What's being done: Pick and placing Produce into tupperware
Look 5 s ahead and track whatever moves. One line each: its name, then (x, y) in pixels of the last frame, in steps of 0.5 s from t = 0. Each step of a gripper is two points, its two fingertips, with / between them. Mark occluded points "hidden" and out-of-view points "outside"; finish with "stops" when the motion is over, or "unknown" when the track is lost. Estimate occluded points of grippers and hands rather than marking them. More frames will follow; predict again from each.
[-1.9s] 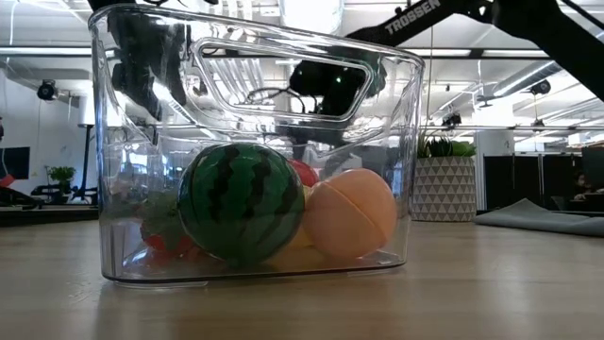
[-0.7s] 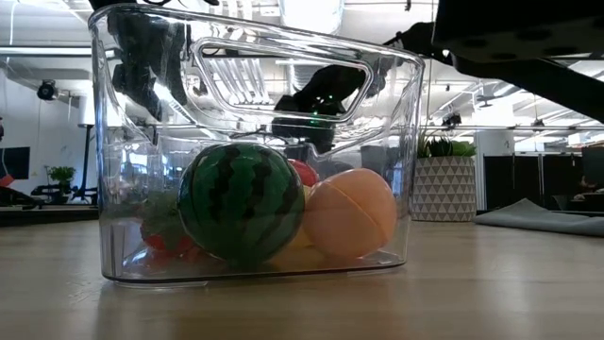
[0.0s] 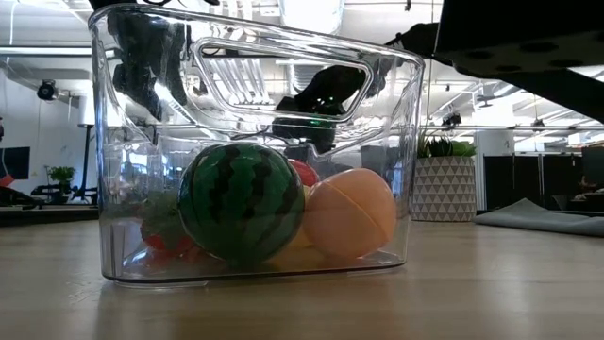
green toy watermelon: (241, 204) (241, 204) (241, 204) (241, 204) (241, 204) (241, 204) (241, 204) (206, 201) (184, 200) (190, 200) (190, 200)
large red toy pomegranate: hidden hidden hidden hidden hidden hidden (283, 24) (265, 103) (242, 159) (216, 164) (216, 164)
robot's left gripper: (166, 117)/(184, 103) (166, 117)/(184, 103) (165, 118)/(184, 103) (165, 118)/(184, 103) (166, 117)/(184, 103) (169, 116)/(187, 102) (168, 117)/(191, 106) (178, 117)/(203, 100) (199, 122)/(224, 102) (274, 140)/(292, 120) (296, 189)/(309, 183)
robot's right gripper: (292, 208)/(319, 208) (291, 208)/(318, 209) (291, 208)/(317, 208) (294, 208)/(316, 209) (299, 207)/(320, 207) (288, 146)/(309, 153) (287, 10)/(299, 44) outside/(301, 39) outside/(307, 32) outside/(366, 3) outside/(401, 4)

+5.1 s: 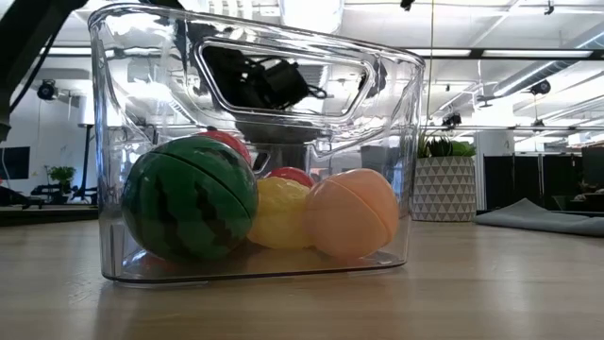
pale pink toy fruit: hidden hidden hidden hidden hidden hidden hidden hidden hidden (283, 172) (336, 202)
robot's left gripper: (297, 193)/(309, 188) (295, 204)/(303, 202) (299, 213)/(307, 212) (299, 214)/(306, 213) (301, 215)/(307, 215) (302, 219)/(308, 220) (307, 216)/(309, 216) (309, 128)/(310, 127) (281, 36)/(282, 25) (269, 79)/(277, 48) (226, 93)/(237, 50)
robot's right gripper: outside/(401, 7) (380, 16)/(405, 26) (382, 27)/(408, 35) (381, 26)/(407, 35) (381, 26)/(407, 35) (381, 26)/(407, 35) (384, 27)/(409, 36) (387, 23)/(411, 32) (395, 0)/(415, 14) (400, 7)/(418, 20) (348, 26)/(364, 48)

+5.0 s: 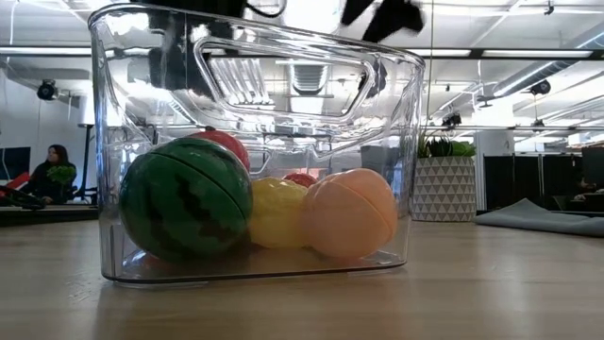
robot's left gripper: (226, 93)/(237, 50) (154, 113)/(166, 85) (120, 130)/(133, 103) (120, 138)/(133, 112) (119, 145)/(132, 121) (120, 144)/(132, 122) (120, 144)/(131, 122) (120, 145)/(131, 122) (120, 145)/(131, 122) (125, 144)/(136, 122) (136, 137)/(148, 113)
robot's right gripper: (348, 26)/(364, 48) (359, 151)/(370, 163) (333, 202)/(341, 202) (324, 204)/(329, 201) (326, 219)/(336, 212) (354, 222)/(362, 212) (368, 228)/(377, 218) (366, 229)/(372, 222) (368, 222)/(374, 220) (351, 151)/(360, 157) (354, 189)/(375, 189)

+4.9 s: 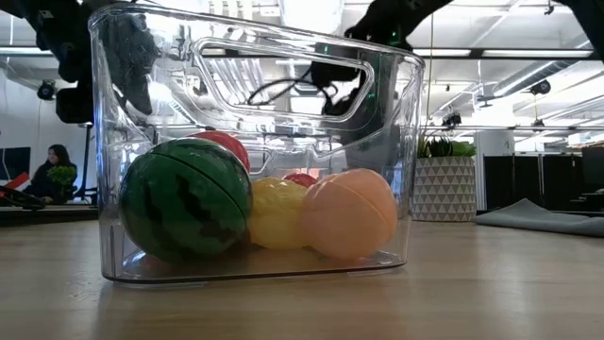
red toy strawberry with green top: hidden hidden hidden hidden hidden hidden hidden hidden (311, 28) (305, 132) (310, 163)
robot's left gripper: (136, 137)/(148, 113) (136, 137)/(148, 113) (135, 137)/(147, 113) (136, 137)/(147, 114) (136, 137)/(147, 114) (136, 137)/(147, 113) (137, 136)/(148, 112) (138, 136)/(149, 111) (141, 135)/(154, 111) (155, 123)/(168, 94) (141, 118)/(151, 81)
robot's right gripper: (355, 180)/(372, 181) (354, 202)/(379, 200) (353, 215)/(378, 213) (355, 218)/(381, 215) (354, 218)/(381, 216) (357, 217)/(377, 216) (359, 217)/(376, 216) (355, 200)/(372, 201) (311, 35)/(321, 67) (277, 25)/(294, 75) (262, 7)/(275, 54)

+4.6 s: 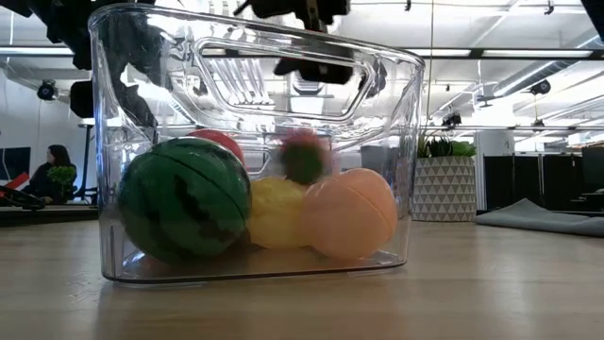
red toy strawberry with green top: (304, 158) (312, 165) (320, 172) stops
robot's left gripper: (156, 122)/(169, 92) (140, 108)/(151, 68) (153, 4)/outside (123, 2)/outside (126, 4)/outside (139, 30)/outside (154, 82)/(138, 45) (153, 109)/(142, 73) (153, 119)/(144, 85) (153, 123)/(144, 90) (153, 123)/(144, 90)
robot's right gripper: (263, 17)/(282, 73) outside/(287, 44) outside/(314, 24) (378, 2)/(377, 50) outside/(449, 10) outside/(474, 24) outside/(497, 37) (467, 88)/(458, 119) (463, 96)/(457, 125) stops

